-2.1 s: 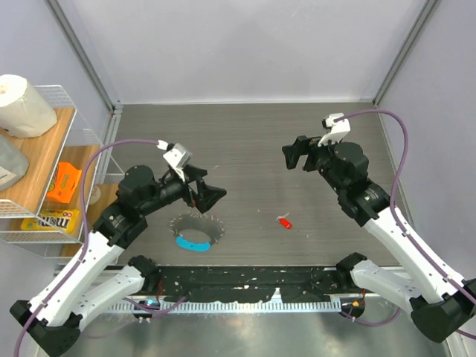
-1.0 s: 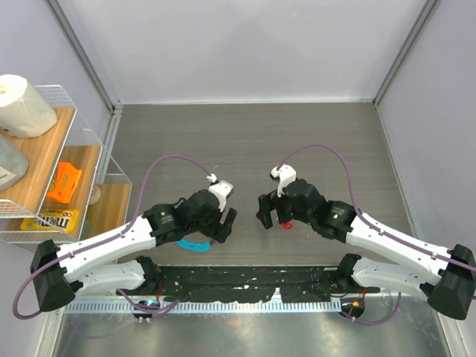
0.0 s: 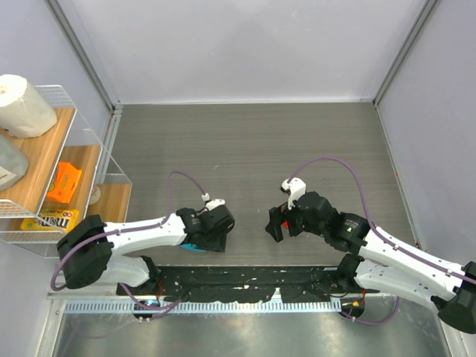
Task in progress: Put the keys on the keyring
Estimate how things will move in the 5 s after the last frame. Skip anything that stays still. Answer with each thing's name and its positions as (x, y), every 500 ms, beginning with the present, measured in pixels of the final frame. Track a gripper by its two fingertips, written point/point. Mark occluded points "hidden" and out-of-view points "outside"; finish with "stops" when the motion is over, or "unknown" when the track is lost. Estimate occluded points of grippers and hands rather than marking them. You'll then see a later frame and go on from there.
metal keyring with blue handle: (196, 232) (196, 232) (196, 232) (196, 232) (196, 232) (197, 233) (209, 245) (218, 250) (225, 252) (226, 253) (224, 258)
robot's left gripper: (210, 246)/(222, 248) (215, 242)/(224, 243) (215, 242)/(221, 243) (215, 242)/(218, 242) (212, 244)/(212, 244) (206, 242)/(206, 242) (210, 248)/(210, 248) (218, 252)/(218, 252) (225, 247)/(225, 247) stops
robot's right gripper: (267, 229)/(287, 216) (267, 231)/(286, 217) (267, 234)/(285, 220) (266, 235)/(284, 221) (265, 236)/(283, 222) (261, 232)/(279, 217) (257, 237)/(268, 217) (263, 243)/(271, 223) (276, 232)/(293, 224) (275, 230)/(286, 226) (273, 219)/(280, 217)

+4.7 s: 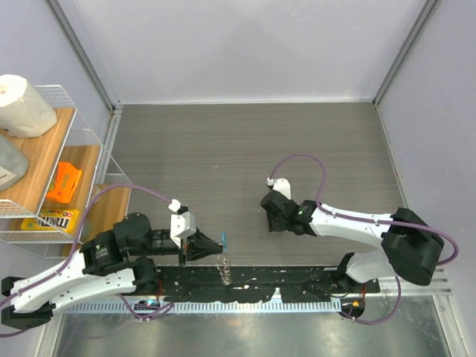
metal keyring with blue handle: (225, 259) (224, 257) (223, 254) (223, 257) (223, 258) (224, 267) (226, 275) (229, 279) (232, 277) (231, 273) (227, 275)
key with red tag: hidden hidden hidden hidden hidden hidden (257, 245) (248, 269) (240, 278) (234, 281) (224, 283)
robot's left gripper: (223, 248)/(223, 248) (222, 249)/(222, 249) (222, 251)/(222, 251) (222, 251)/(222, 251) (222, 251)/(222, 251) (221, 256)/(221, 256) (224, 270)/(224, 270) (227, 273)/(227, 273) (230, 272)/(230, 272) (228, 266)/(228, 266) (224, 269)/(224, 269)
robot's right gripper: (272, 224)/(281, 222) (273, 218)/(280, 217) (274, 220)/(281, 219) (276, 220)/(281, 220) (280, 224)/(281, 224) (273, 220)/(273, 219) (257, 242)/(257, 241) (254, 267)/(254, 266) (245, 278)/(245, 278) (237, 280)/(236, 280) (228, 280)/(228, 280)

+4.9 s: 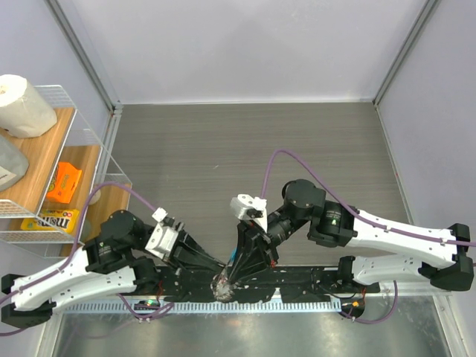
metal keyring with blue handle: (228, 275) (225, 275) (223, 275) (224, 279) (224, 281) (220, 287) (226, 270) (222, 259) (219, 255) stops
key with red tag: (225, 283) (220, 283) (216, 282) (215, 280) (214, 281) (277, 308) (280, 313) stops
robot's left gripper: (224, 268)/(224, 268) (218, 270)/(218, 270) (218, 266)/(218, 266) (216, 271)/(216, 271) (214, 274)/(214, 274) (213, 278)/(213, 278) (221, 263)/(221, 263) (221, 249)/(221, 249) stops
robot's right gripper: (229, 281)/(229, 281) (225, 280)/(225, 279) (223, 282)/(223, 282) (219, 280)/(218, 280) (217, 278)/(217, 278) (213, 270)/(213, 269) (251, 243)/(252, 235) (270, 288)/(278, 280) (277, 304)/(286, 296) (275, 307)/(281, 302) (277, 309)/(279, 307)

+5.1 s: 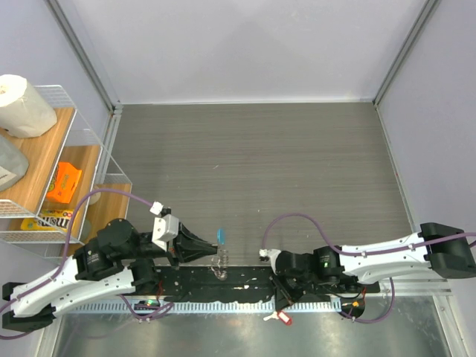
metal keyring with blue handle: (220, 255) (222, 255) (229, 256) (233, 261) (233, 262) (231, 265) stops
key with red tag: (280, 318) (263, 296) (255, 273) (240, 263) (234, 270) (235, 270) (231, 269) (229, 270) (231, 269) (232, 268) (230, 260)
robot's left gripper: (218, 249)/(218, 249) (221, 249)/(221, 249) (227, 251)/(227, 251) (230, 256)/(230, 256) (230, 256)/(230, 256) (228, 259)/(228, 259) (226, 261)/(226, 261) (225, 262)/(225, 262) (224, 262)/(224, 262) (222, 262)/(222, 262) (221, 259)/(221, 259)
robot's right gripper: (278, 309)/(279, 309) (264, 291)/(265, 291) (255, 266)/(255, 265) (234, 250)/(235, 249) (233, 262)/(233, 261) (233, 262)/(233, 261) (229, 260)/(229, 259) (227, 259)/(227, 259) (229, 258)/(229, 258) (227, 258)/(227, 257) (230, 262)/(231, 248)

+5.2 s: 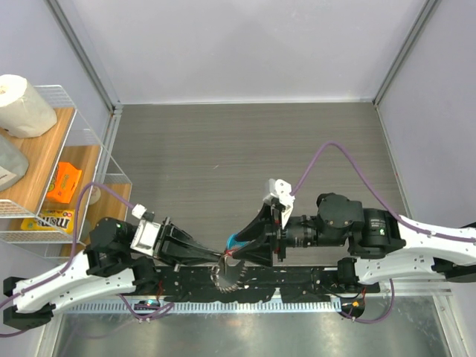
metal keyring with blue handle: (231, 264) (233, 259) (234, 257) (235, 257) (232, 256) (231, 255) (242, 267) (237, 269) (232, 267) (228, 264) (226, 262)
key with red tag: (229, 255) (229, 255) (228, 253) (228, 253) (230, 253) (234, 256) (242, 264) (238, 265) (237, 267) (238, 267) (236, 264)
robot's left gripper: (222, 257)/(222, 257) (222, 248)/(222, 248) (222, 245)/(222, 245) (222, 246)/(222, 246) (222, 244)/(222, 244) (218, 241)/(215, 257) (222, 245)/(218, 263) (226, 255)/(224, 263) (229, 257)/(227, 263) (230, 260)/(230, 260) (227, 254)/(227, 254)
robot's right gripper: (233, 253)/(234, 237) (233, 239)/(235, 220) (226, 247)/(227, 228) (221, 247)/(221, 228) (220, 241)/(220, 240) (228, 242)/(228, 241) (236, 253)/(236, 253) (230, 257)/(230, 256) (230, 257)/(230, 256) (232, 258)/(232, 257) (229, 255)/(229, 253)

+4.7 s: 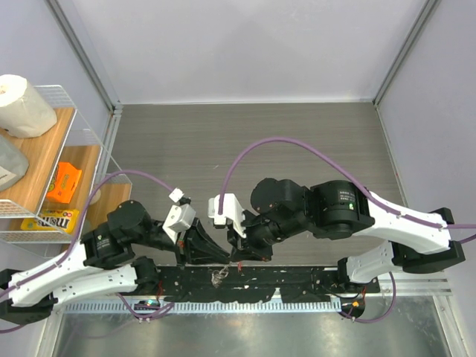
metal keyring with blue handle: (226, 263) (226, 260) (228, 260) (217, 260) (217, 260) (219, 260) (218, 260) (215, 262) (214, 260) stops
key with red tag: (239, 266) (233, 261) (230, 259) (223, 257) (222, 257) (222, 259) (222, 261) (220, 262) (220, 258) (218, 259) (216, 260)
robot's left gripper: (230, 259)/(230, 259) (226, 252)/(226, 252) (222, 252)/(222, 252) (217, 251)/(217, 251) (215, 250)/(215, 250) (214, 251)/(214, 251) (212, 251)/(212, 251) (211, 251)/(211, 251) (210, 249)/(210, 249) stops
robot's right gripper: (232, 258)/(232, 257) (229, 253)/(229, 249) (232, 255)/(232, 241) (234, 256)/(233, 240) (226, 258)/(225, 243) (223, 252)/(223, 250) (222, 254)/(221, 254) (222, 257)/(222, 255) (226, 254)/(224, 239) (218, 255)/(216, 241) (214, 255)/(213, 244)

